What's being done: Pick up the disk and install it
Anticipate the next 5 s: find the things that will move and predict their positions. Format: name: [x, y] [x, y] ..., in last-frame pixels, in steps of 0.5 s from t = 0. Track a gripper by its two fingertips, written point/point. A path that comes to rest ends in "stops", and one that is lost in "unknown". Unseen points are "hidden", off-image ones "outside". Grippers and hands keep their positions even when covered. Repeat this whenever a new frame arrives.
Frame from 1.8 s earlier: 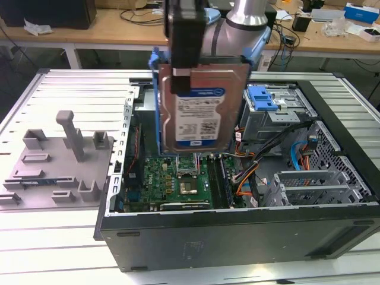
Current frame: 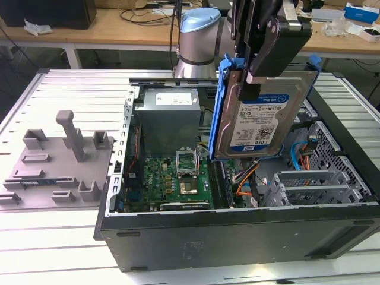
hard disk in blue caddy: [261, 109] [261, 109] [261, 109] [261, 109] [267, 111] [273, 113] [278, 115] [284, 117] [300, 120] [316, 121] [333, 124]
gripper: [240, 82]/[246, 95] [240, 82]/[246, 95] [240, 82]/[246, 95] [240, 82]/[245, 95] [241, 84]/[247, 97] [245, 87]/[250, 101] [250, 89]/[256, 103] [266, 91]/[272, 105] [278, 94]/[285, 108] [297, 95]/[305, 109] [321, 98]/[331, 113]

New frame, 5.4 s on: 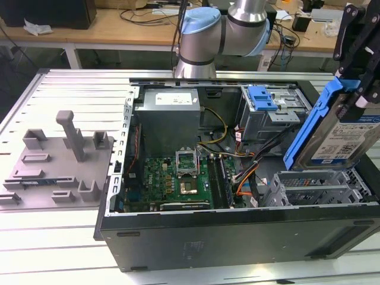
hard disk in blue caddy: [346, 125] [346, 125] [346, 125] [346, 125] [345, 126] [344, 126] [344, 128] [345, 131] [344, 133] [342, 136] [340, 138]
gripper: [336, 100]/[347, 114] [336, 100]/[347, 114] [336, 100]/[347, 114] [336, 100]/[347, 114] [334, 101]/[345, 115] [334, 101]/[345, 116] [333, 103]/[345, 118] [334, 106]/[346, 121] [334, 108]/[345, 123] [332, 111]/[343, 125] [331, 114]/[342, 128]

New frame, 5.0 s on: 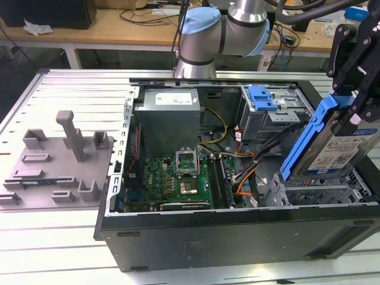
hard disk in blue caddy: [340, 138] [339, 140] [339, 141] [338, 143] [337, 144] [336, 146] [334, 149] [332, 151] [330, 154] [329, 158] [324, 164]
gripper: [331, 114]/[342, 128] [330, 116]/[341, 130] [330, 117]/[341, 131] [330, 118]/[340, 133] [329, 120]/[339, 134] [328, 122]/[338, 137] [327, 124]/[336, 139] [325, 127]/[334, 142] [323, 131]/[332, 145] [321, 135]/[329, 150] [318, 140]/[326, 155]

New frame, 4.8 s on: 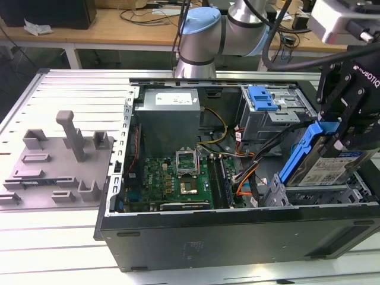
hard disk in blue caddy: [328, 160] [319, 171] [310, 182] [305, 189] stops
gripper: [319, 138]/[328, 152] [316, 144]/[324, 159] [314, 140]/[327, 162] [314, 140]/[327, 162] [314, 140]/[327, 162] [314, 140]/[327, 162] [307, 129]/[319, 148] [308, 126]/[320, 144] [308, 128]/[321, 144] [308, 118]/[321, 132] [323, 116]/[337, 130]

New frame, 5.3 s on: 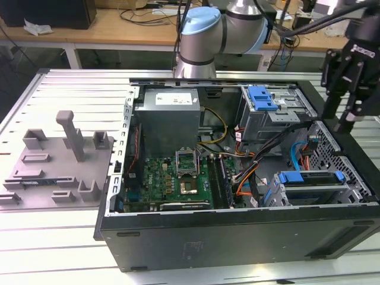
gripper: [330, 117]/[345, 131] [336, 122]/[352, 134] [337, 123]/[352, 135] [336, 124]/[349, 136] [330, 126]/[341, 138] [322, 120]/[334, 128] [319, 119]/[330, 126] [320, 121]/[332, 128] [318, 123]/[331, 129] [317, 125]/[330, 132] [317, 126]/[329, 132]

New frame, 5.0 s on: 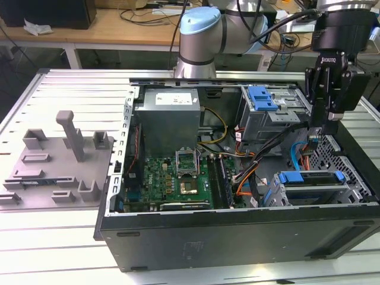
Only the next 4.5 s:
gripper: [317, 126]/[329, 132] [317, 126]/[329, 133] [314, 128]/[325, 135] [313, 129]/[324, 135] [315, 132]/[321, 136] [314, 133]/[320, 137] [313, 134]/[319, 138] stops

